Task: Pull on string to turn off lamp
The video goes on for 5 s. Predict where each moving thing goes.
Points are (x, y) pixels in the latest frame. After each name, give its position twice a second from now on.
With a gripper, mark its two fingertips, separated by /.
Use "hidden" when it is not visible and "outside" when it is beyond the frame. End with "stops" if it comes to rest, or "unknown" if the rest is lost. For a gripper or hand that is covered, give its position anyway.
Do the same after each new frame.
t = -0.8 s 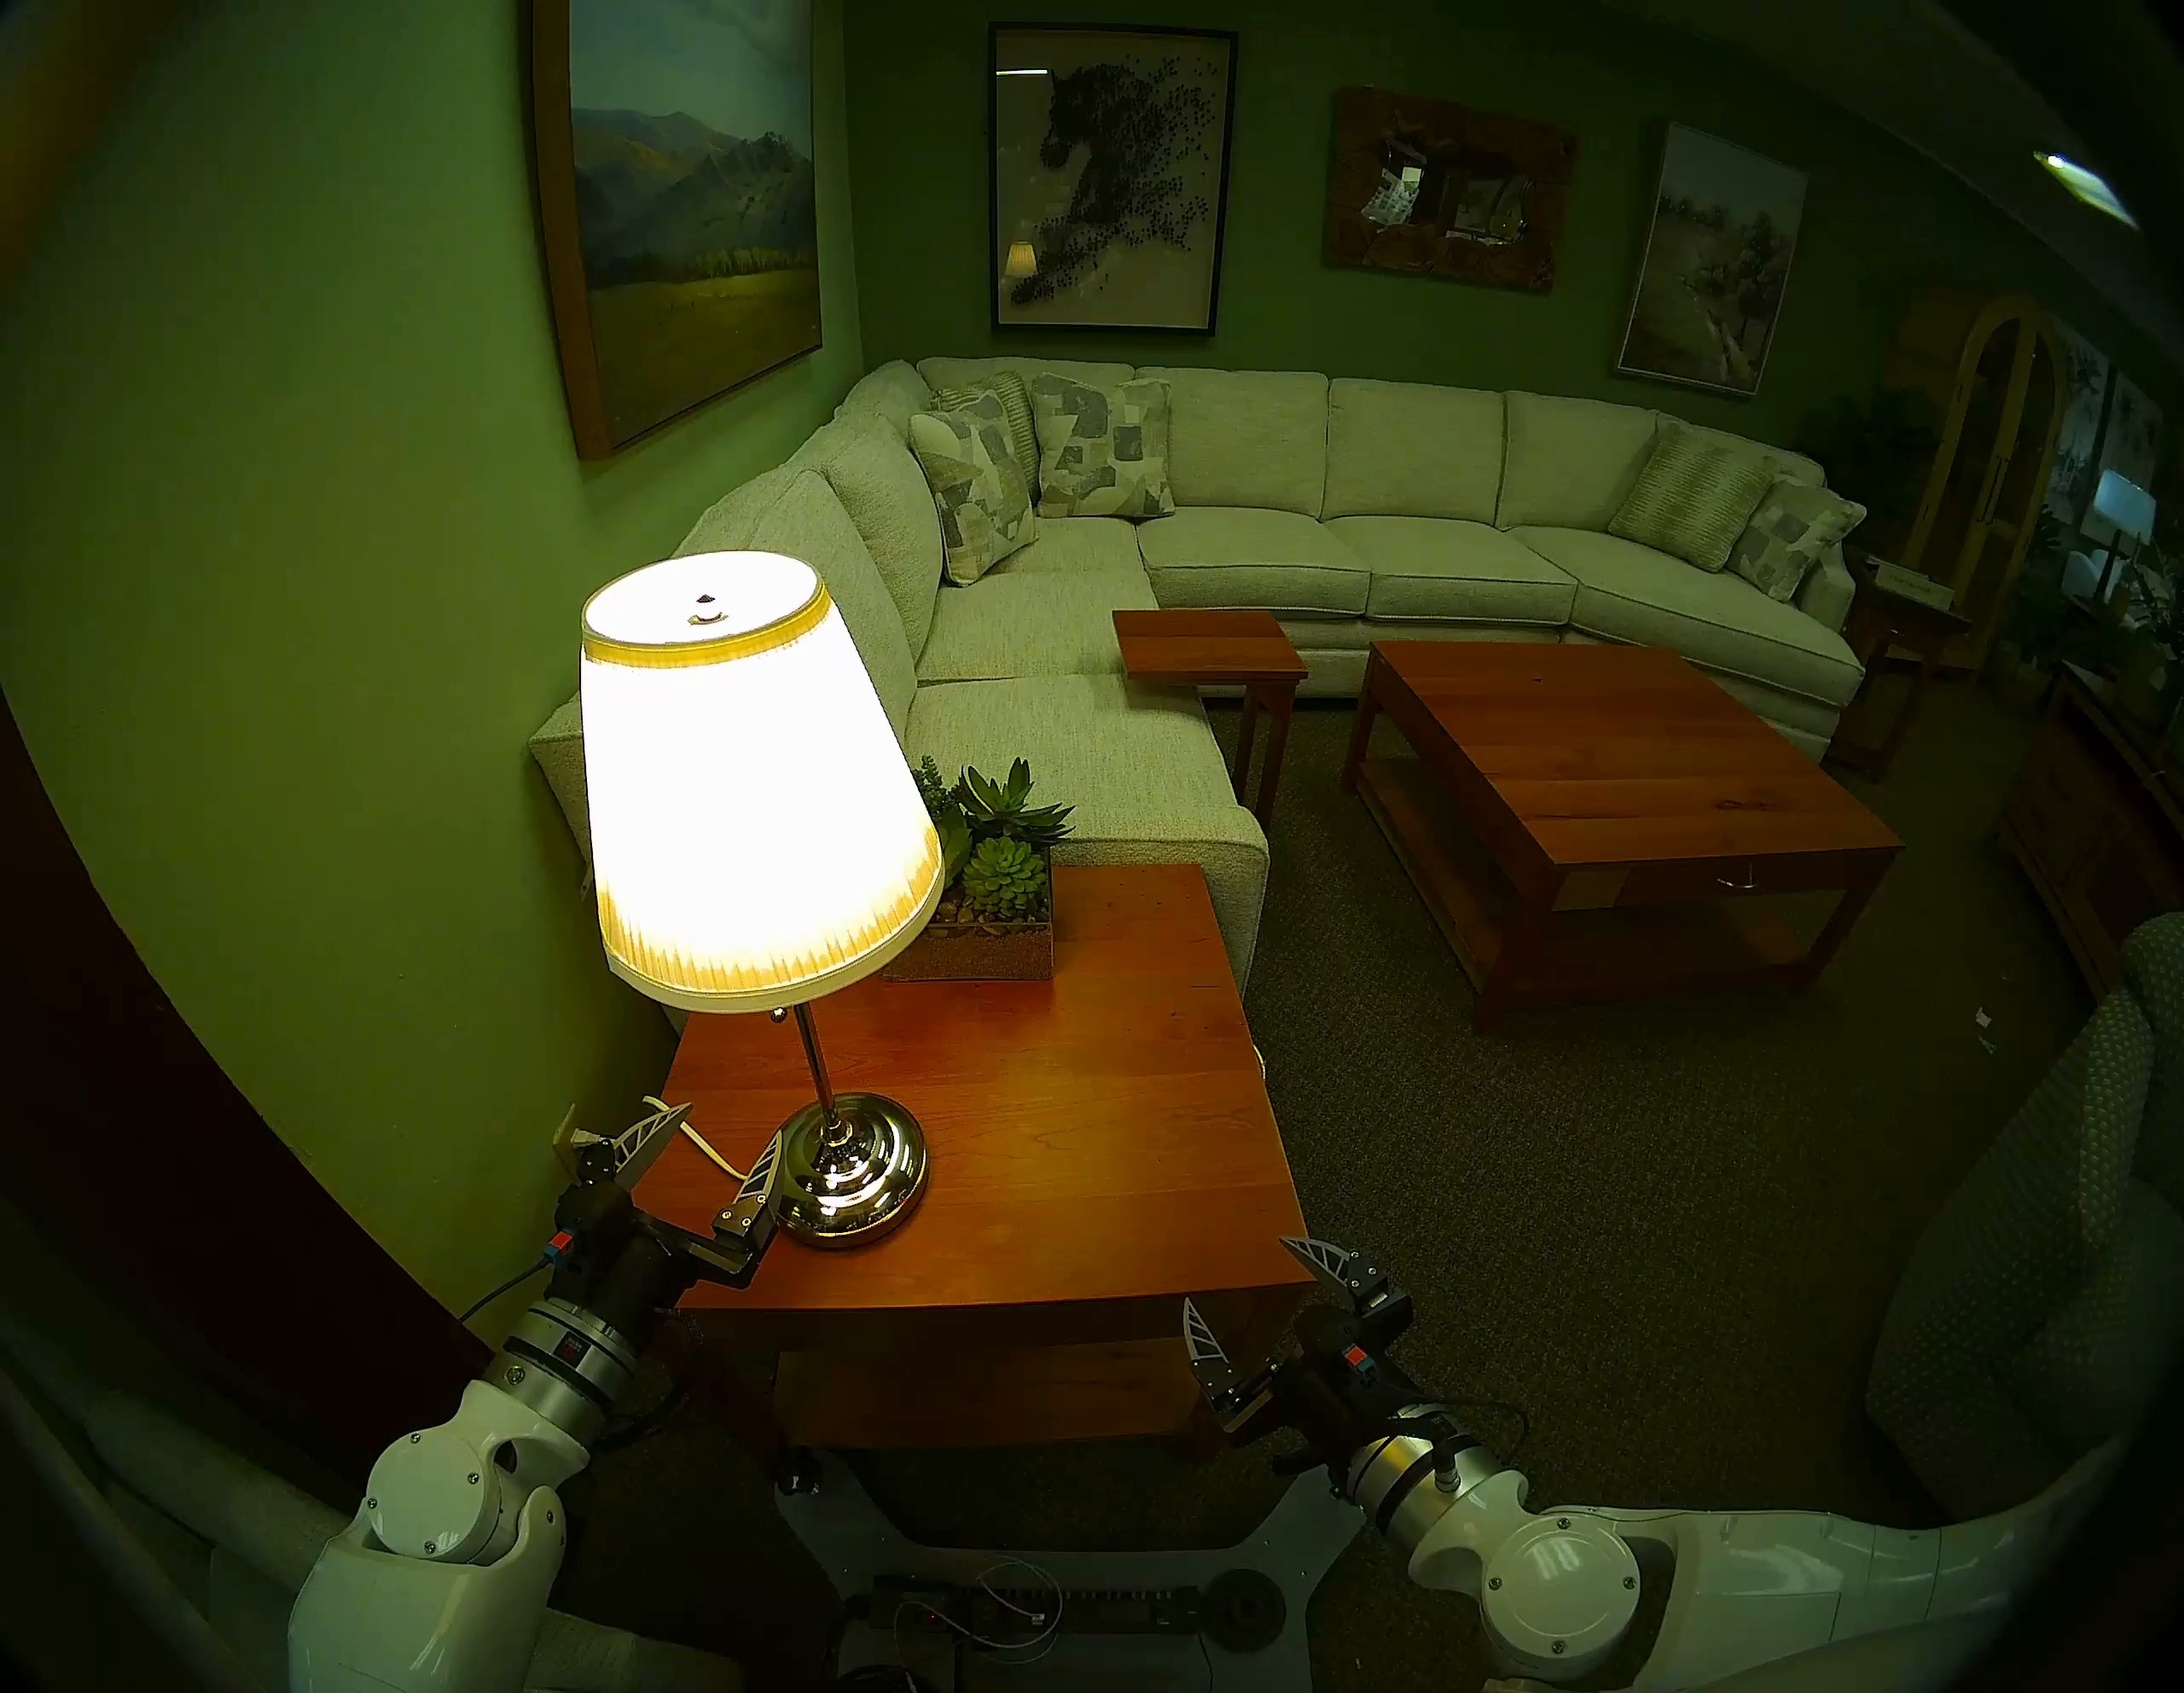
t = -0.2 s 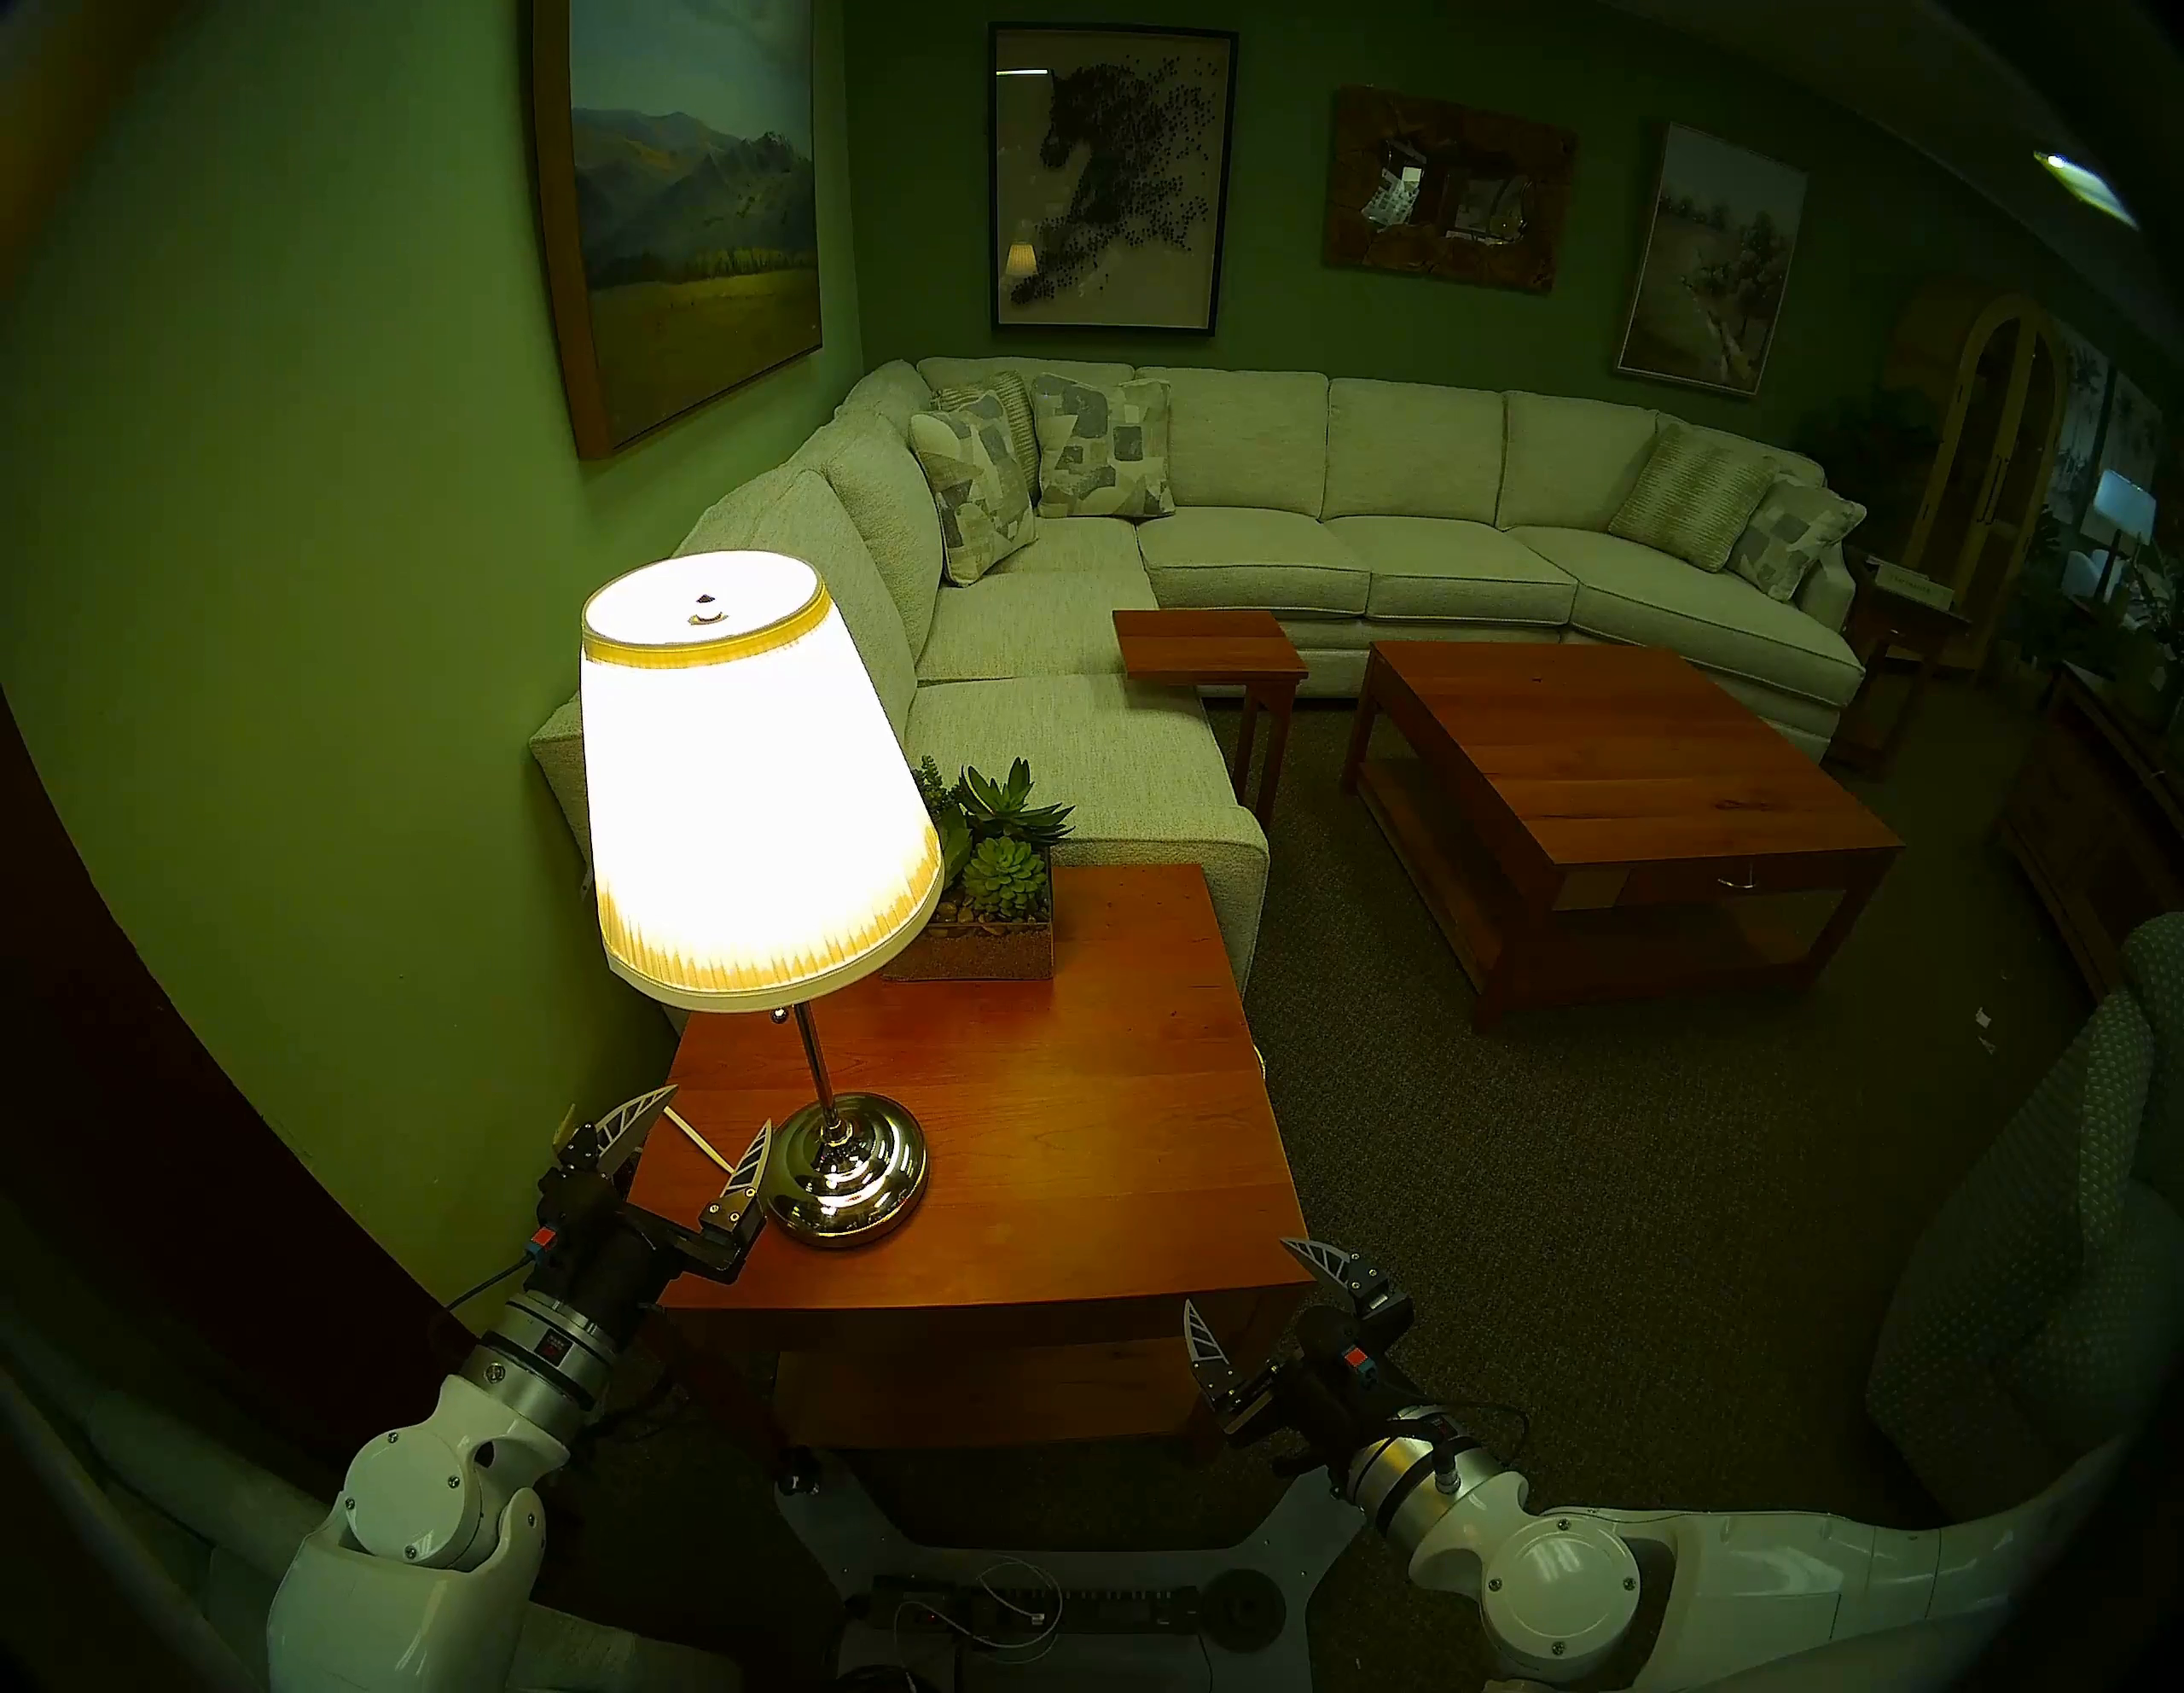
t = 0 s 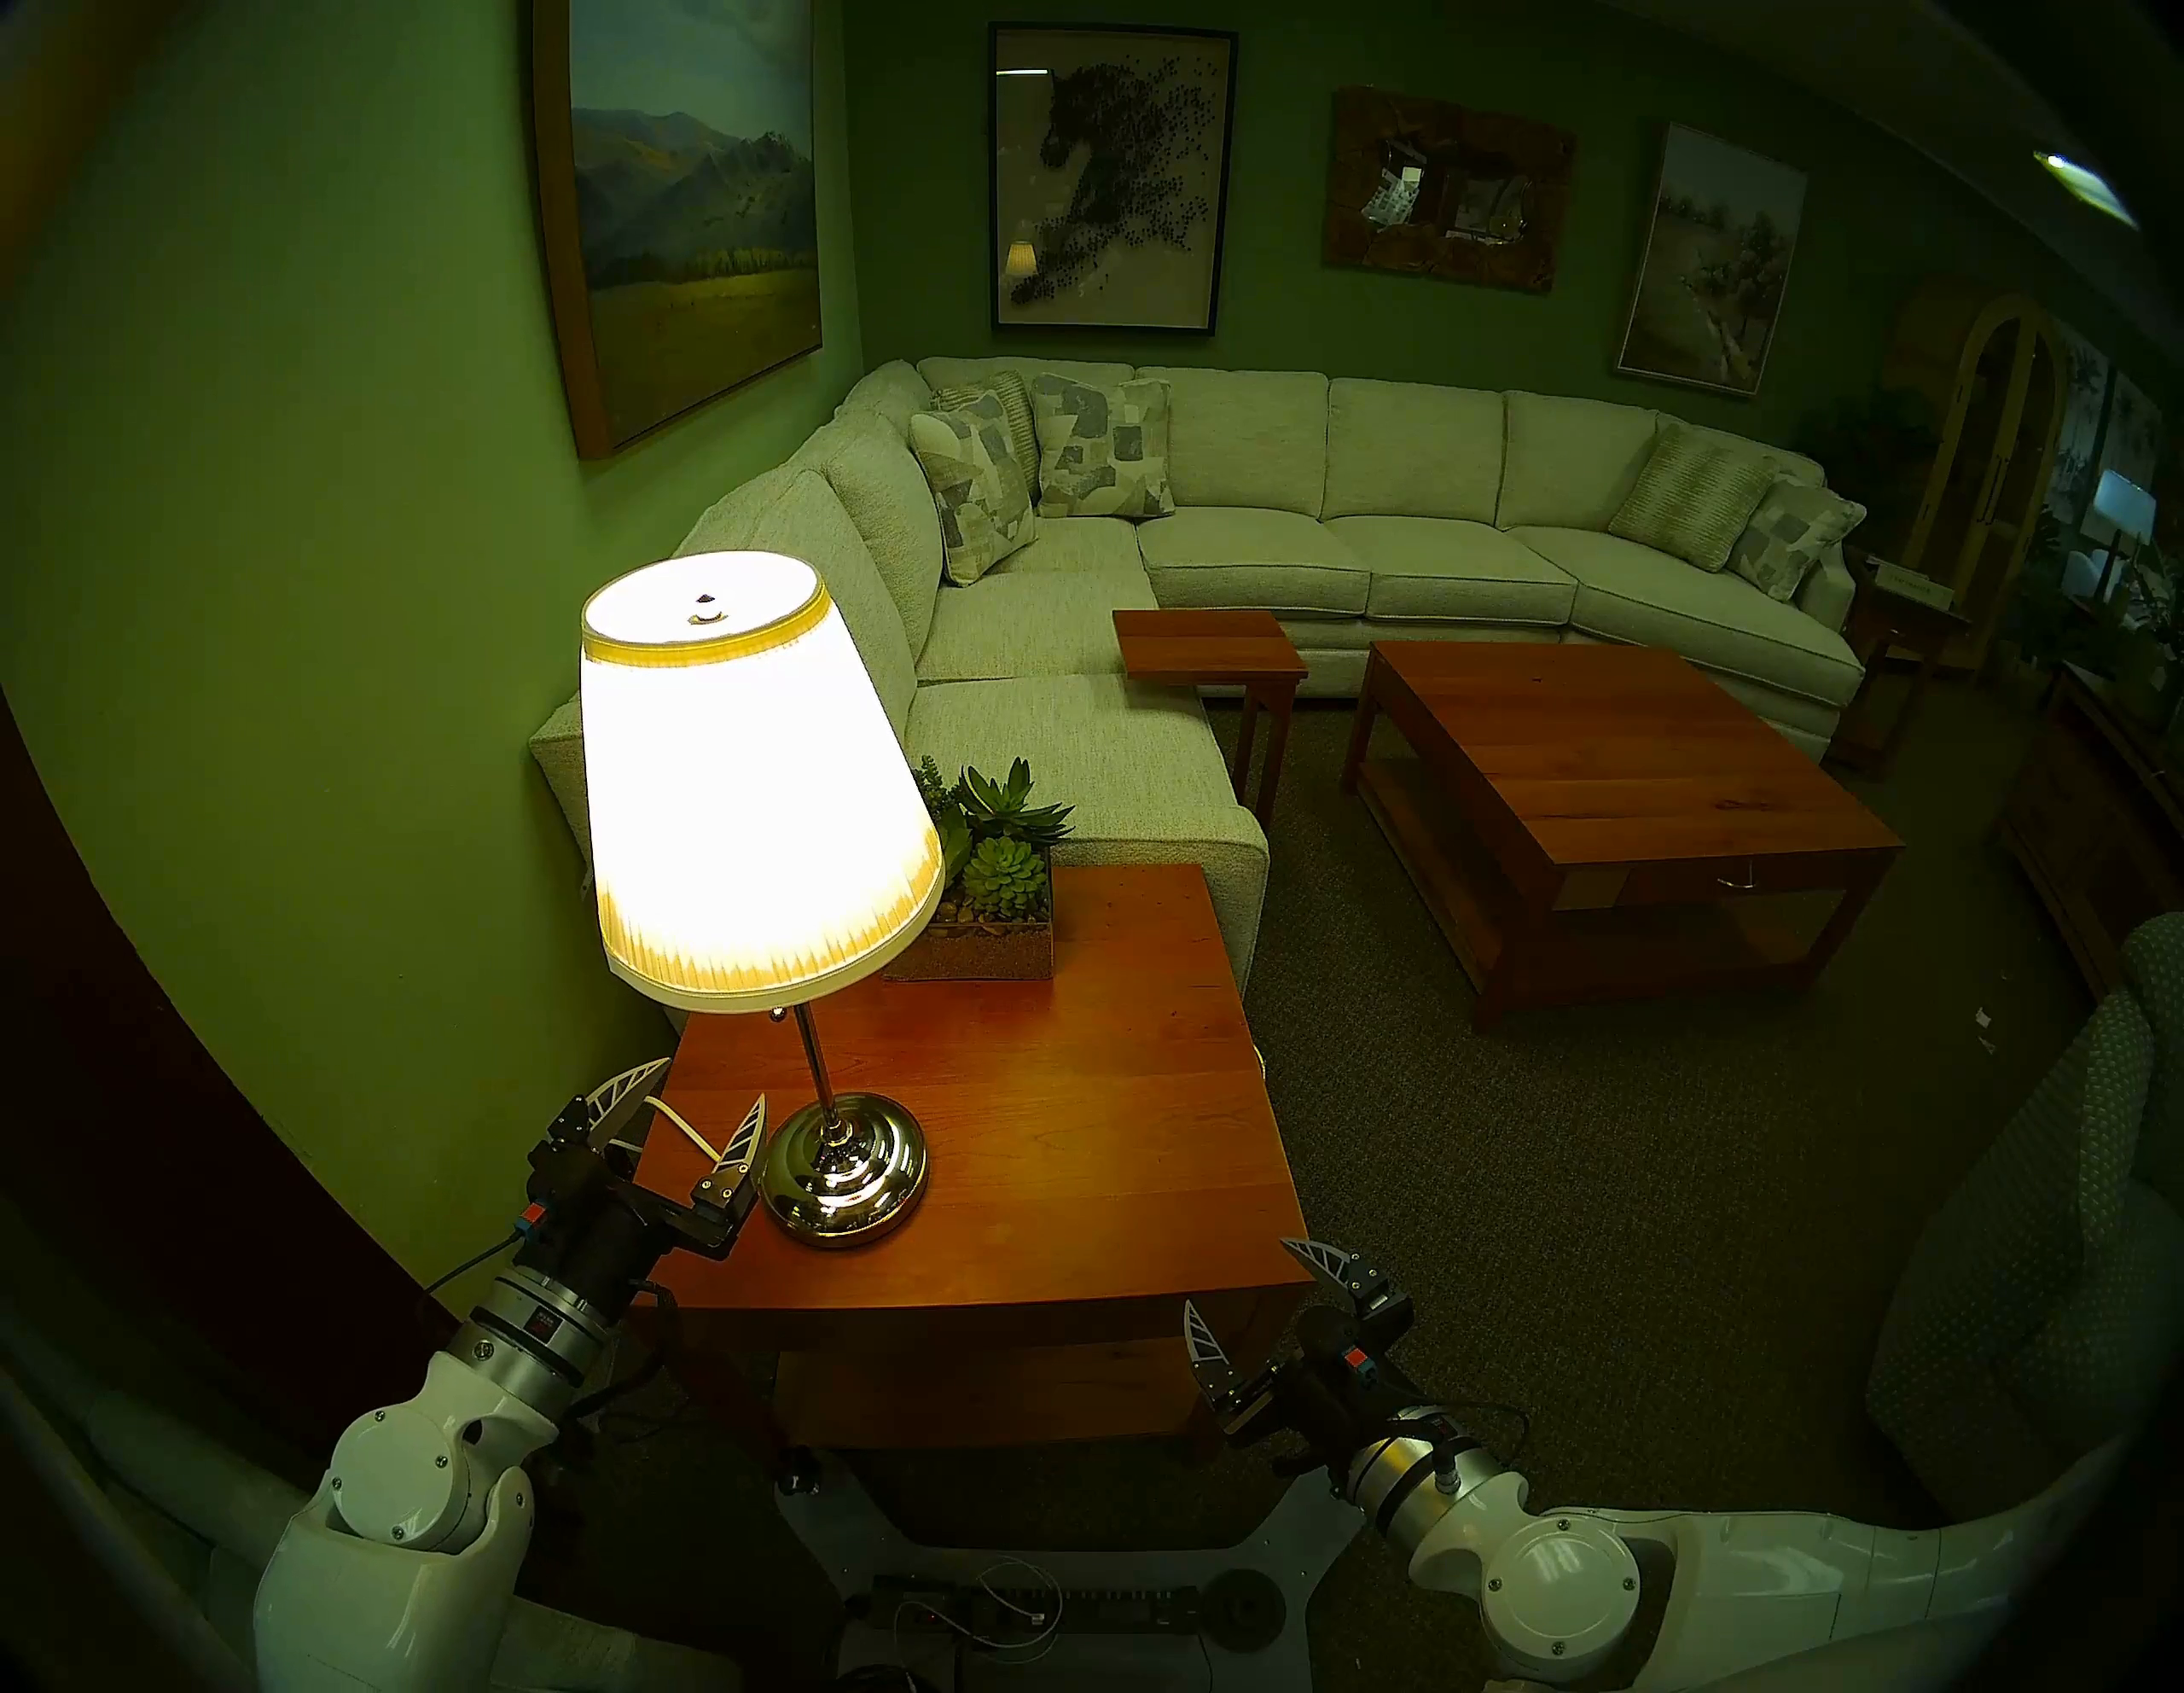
left gripper: (669, 1058)/(764, 1096) (662, 1044)/(754, 1079) (665, 990)/(771, 1019) (668, 966)/(780, 996) (673, 953)/(786, 984) (710, 961)/(768, 978) (738, 990)/(758, 997) (733, 1003)/(770, 1017) (721, 1003)/(785, 1029) (708, 1003)/(800, 1040) (684, 1034)/(784, 1073)

